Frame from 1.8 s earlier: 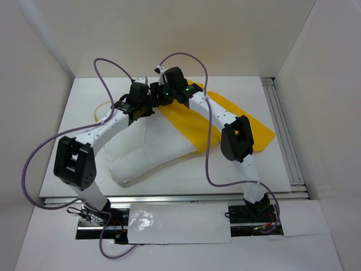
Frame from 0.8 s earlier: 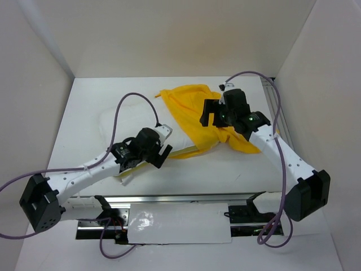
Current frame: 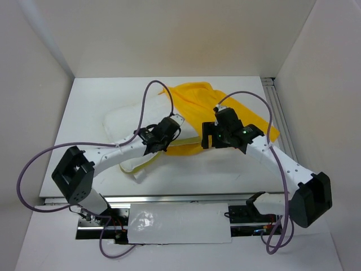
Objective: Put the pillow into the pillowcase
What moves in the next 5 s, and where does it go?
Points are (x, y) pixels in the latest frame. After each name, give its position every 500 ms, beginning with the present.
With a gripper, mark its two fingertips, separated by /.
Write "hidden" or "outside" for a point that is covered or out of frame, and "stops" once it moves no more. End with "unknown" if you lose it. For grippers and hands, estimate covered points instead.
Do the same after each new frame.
white pillow: (158, 130) (160, 127) (160, 126) (167, 125) (170, 127) (172, 132) (166, 140) stops
yellow pillowcase: (213, 119) (216, 117) (217, 116) (217, 110) (216, 114) (215, 122) (215, 132) (217, 132) stops
robot's left gripper: (162, 141)/(162, 141) (167, 137)/(167, 137) (169, 134)/(169, 134) (173, 126)/(173, 126) (174, 125)/(174, 125) (169, 136)/(176, 138) (145, 138)/(164, 139) (123, 105)/(140, 100) (136, 112)/(151, 113) (148, 115)/(148, 115) (146, 109)/(146, 109)
robot's right gripper: (202, 144)/(219, 143) (206, 134)/(222, 135) (213, 129)/(214, 130) (192, 119)/(192, 119) (172, 113)/(172, 113) (178, 137)/(185, 128) (189, 132)/(204, 124) (178, 108)/(195, 102) (164, 98)/(181, 93) (168, 96)/(184, 93) (176, 96)/(176, 96)

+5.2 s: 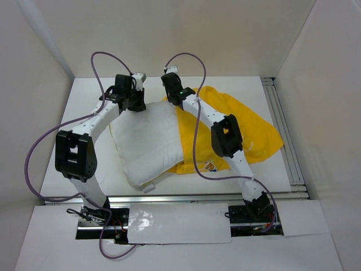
white pillow: (163, 141) (162, 134) (167, 134) (168, 136) (168, 141) (168, 142) (168, 142) (170, 136) (174, 128) (180, 121) (188, 111)
yellow pillowcase: (220, 132) (212, 126) (205, 123) (203, 120) (195, 125) (193, 126) (193, 126) (193, 123) (192, 118) (197, 115) (205, 113)
robot's left gripper: (146, 107)/(146, 107) (149, 95)/(149, 95) (161, 94)/(161, 94) (153, 107)/(153, 107) (138, 111)/(155, 109) (170, 150)/(185, 160) (168, 169)/(183, 180) (177, 167)/(177, 167) (184, 149)/(184, 149) (184, 129)/(184, 129) (191, 111)/(191, 111)
robot's right gripper: (174, 95)/(174, 95) (147, 84)/(147, 84) (135, 83)/(135, 83) (134, 95)/(140, 95) (160, 94)/(174, 97) (190, 131)/(207, 133) (198, 135)/(216, 137) (205, 151)/(222, 152) (204, 148)/(219, 149) (203, 126)/(203, 126) (193, 121)/(193, 121)

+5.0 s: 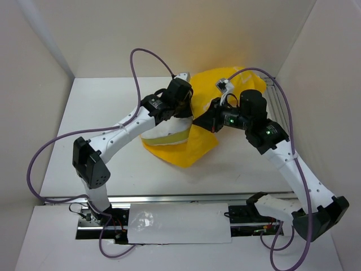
white pillow: (189, 111) (194, 117) (193, 122) (191, 124) (186, 136) (180, 149) (181, 149) (183, 149) (183, 142) (179, 122) (171, 116)
yellow pillowcase: (205, 113) (210, 119) (211, 125) (211, 126) (208, 133) (205, 140) (205, 140) (205, 140) (201, 136) (180, 123) (170, 117)
robot's left gripper: (191, 111)/(191, 111) (183, 130)/(189, 130) (155, 139)/(175, 138) (132, 128)/(148, 120) (128, 138)/(143, 129) (125, 147)/(141, 138) (139, 145)/(139, 145) (140, 143)/(140, 143) (152, 135)/(152, 135) (160, 107)/(160, 107) (152, 117)/(153, 117)
robot's right gripper: (193, 121)/(193, 121) (195, 145)/(202, 142) (200, 125)/(215, 123) (180, 113)/(193, 108) (182, 138)/(196, 134) (162, 127)/(178, 121) (151, 121)/(163, 114) (165, 116)/(165, 116) (148, 109)/(148, 109) (137, 94)/(137, 94) (134, 103)/(134, 103)

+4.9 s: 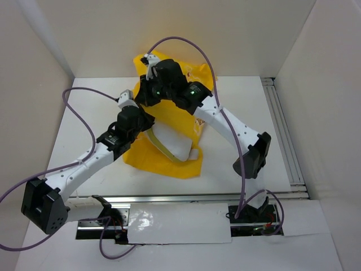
white pillow: (172, 115) (167, 121) (166, 121) (166, 121) (166, 120) (167, 118) (170, 112) (171, 116) (171, 117) (174, 120) (188, 128)
yellow pillowcase: (170, 117) (169, 119) (169, 119) (169, 119) (169, 119) (169, 119) (172, 126) (170, 130) (169, 132) (170, 134) (178, 138)
robot's left gripper: (153, 114)/(153, 114) (132, 145)/(148, 137) (152, 149)/(170, 155) (173, 152)/(188, 164) (178, 150)/(178, 150) (177, 144)/(177, 144) (190, 124)/(190, 124) (174, 140)/(187, 142) (143, 152)/(162, 149) (127, 155)/(143, 146) (139, 131)/(145, 129)
robot's right gripper: (135, 100)/(135, 100) (127, 123)/(141, 118) (194, 111)/(208, 113) (212, 138)/(224, 144) (206, 155)/(220, 158) (202, 148)/(202, 148) (200, 150)/(200, 150) (202, 159)/(207, 159) (195, 128)/(213, 127) (188, 102)/(200, 103) (211, 127)/(211, 127)

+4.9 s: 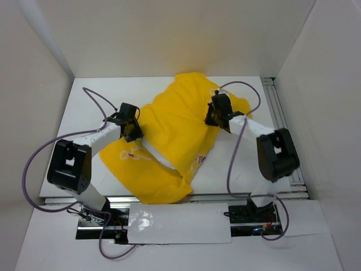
white pillow: (184, 126) (198, 134) (200, 134) (201, 134) (202, 134) (206, 127) (209, 118) (209, 118) (209, 118) (210, 117) (199, 122)
yellow pillowcase: (174, 138) (189, 139) (192, 139) (193, 139) (194, 138) (203, 130) (213, 122) (212, 122) (212, 123) (213, 121) (198, 127)
robot's left gripper: (136, 139)/(142, 136) (138, 128)/(152, 122) (102, 151)/(115, 137) (101, 158)/(113, 143) (105, 155)/(117, 141) (131, 145)/(145, 139) (153, 132)/(166, 129) (162, 134)/(176, 131) (171, 127)/(184, 124) (182, 128)/(182, 128) (141, 131)/(141, 131)
robot's right gripper: (206, 120)/(206, 120) (208, 134)/(223, 133) (145, 141)/(156, 130) (144, 144)/(154, 131) (157, 135)/(157, 135) (170, 108)/(170, 108) (170, 111)/(170, 111) (176, 101)/(176, 101) (175, 103)/(175, 103) (178, 103)/(178, 103) (183, 111)/(183, 111)

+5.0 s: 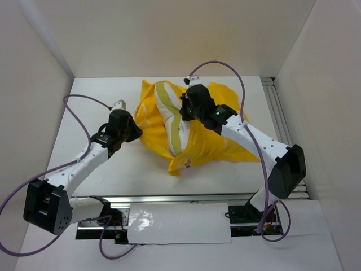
white pillow: (199, 122) (195, 125) (193, 134) (199, 130) (199, 125) (201, 125) (203, 126) (205, 127) (205, 125) (199, 129) (209, 131)
yellow pillowcase: (196, 127) (193, 130) (197, 133) (204, 131) (202, 129) (202, 128) (204, 128) (205, 128) (207, 126) (200, 130) (209, 130)
robot's left gripper: (141, 131)/(141, 131) (130, 139)/(130, 139) (132, 150)/(138, 147) (146, 138)/(157, 137) (159, 143)/(166, 146) (160, 138)/(171, 143) (166, 145)/(175, 147) (171, 146)/(171, 146) (158, 139)/(158, 139) (132, 131)/(132, 131) (133, 127)/(133, 127)
robot's right gripper: (183, 111)/(183, 111) (179, 116)/(179, 116) (169, 131)/(169, 131) (168, 130)/(168, 130) (166, 121)/(166, 121) (169, 123)/(169, 123) (171, 126)/(171, 126) (174, 127)/(174, 127) (178, 119)/(178, 119) (173, 126)/(173, 126) (174, 139)/(174, 139)

